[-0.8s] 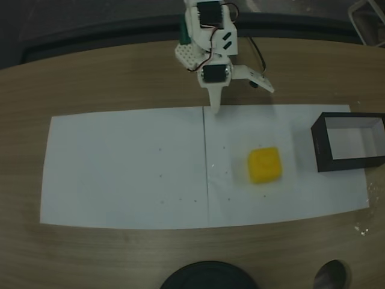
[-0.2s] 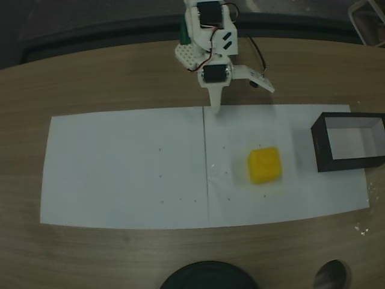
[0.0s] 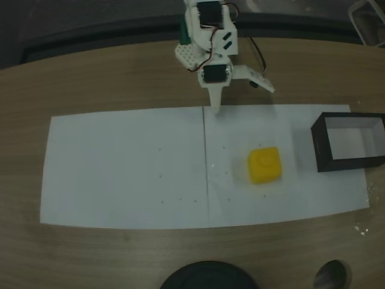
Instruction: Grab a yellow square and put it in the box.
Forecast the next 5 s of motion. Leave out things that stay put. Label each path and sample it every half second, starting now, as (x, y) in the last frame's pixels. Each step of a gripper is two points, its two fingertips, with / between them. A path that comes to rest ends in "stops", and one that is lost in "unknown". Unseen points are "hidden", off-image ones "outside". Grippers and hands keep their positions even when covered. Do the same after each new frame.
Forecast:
yellow cube: (265, 165) (265, 165) (265, 165) (265, 165) (265, 165) (265, 165) (264, 162) (316, 133) (367, 107) (357, 119) (347, 132)
white robot gripper: (215, 112)/(216, 114) (233, 95)/(248, 93) (243, 115)/(258, 129) (252, 135)/(268, 165) (257, 148)/(274, 187) (257, 150)/(270, 185) (259, 150)/(270, 180) (309, 126)/(326, 147) (352, 99)/(374, 111) (323, 83)/(339, 91) (294, 66)/(303, 70)

